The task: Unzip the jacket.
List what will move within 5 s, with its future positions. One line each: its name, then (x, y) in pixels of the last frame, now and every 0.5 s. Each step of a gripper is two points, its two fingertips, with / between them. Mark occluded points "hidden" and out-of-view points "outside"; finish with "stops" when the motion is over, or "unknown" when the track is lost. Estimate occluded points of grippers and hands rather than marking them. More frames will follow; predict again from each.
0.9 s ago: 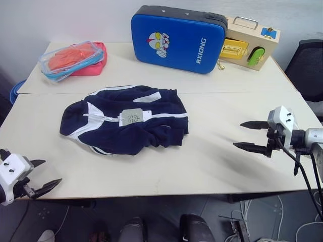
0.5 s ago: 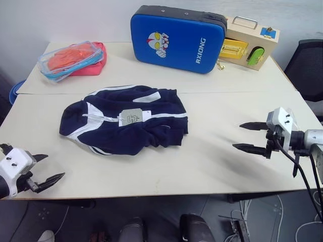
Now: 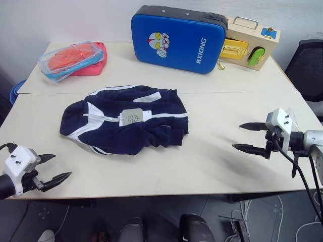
navy jacket with white zipper: (126, 121) (124, 121) (123, 121) (121, 121) (122, 122) (122, 122) (133, 123) (162, 137) (174, 142) (177, 147) (179, 150)
grey paper zipper tag: (134, 117) (133, 117) (131, 117) (129, 117) (129, 117) (130, 118) (141, 122) (170, 143) (181, 150) (182, 152) (184, 153)
left gripper: (56, 155)/(72, 172) (81, 138)/(92, 162) (85, 133)/(96, 158) (76, 134)/(87, 158) (72, 132)/(77, 150) (91, 135)/(92, 139) (101, 140)/(101, 143) (123, 156)/(123, 159) (132, 164)/(131, 170) (131, 163)/(130, 178) (126, 143)/(129, 169)
right gripper: (239, 126)/(232, 146) (196, 118)/(191, 143) (170, 122)/(169, 145) (160, 130)/(159, 138) (159, 132)/(158, 136) (159, 132)/(158, 136) (178, 133)/(177, 137) (212, 155)/(211, 158) (226, 161)/(226, 169) (231, 164)/(232, 182) (242, 149)/(246, 177)

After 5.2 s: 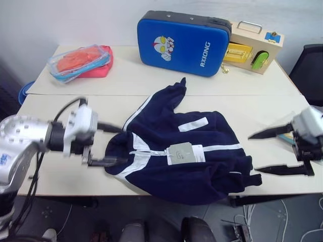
grey paper zipper tag: (185, 153) (185, 153) (185, 152) (184, 150) (181, 150) (188, 148) (222, 136) (262, 131) (301, 126) (285, 113) (246, 124)
left gripper: (123, 131)/(128, 161) (152, 144)/(146, 166) (153, 143)/(147, 164) (153, 143)/(148, 164) (153, 143)/(149, 164) (154, 143)/(149, 164) (154, 142)/(149, 164) (154, 141)/(150, 164) (154, 141)/(151, 164) (152, 138)/(151, 161) (148, 135)/(150, 157)
right gripper: (248, 138)/(254, 169) (210, 143)/(207, 159) (201, 152)/(199, 165) (182, 154)/(180, 162) (175, 155)/(174, 157) (184, 152)/(183, 154) (219, 138)/(219, 140) (260, 134)/(260, 136) (298, 128)/(298, 130) (288, 113)/(285, 118) (253, 118)/(247, 128)

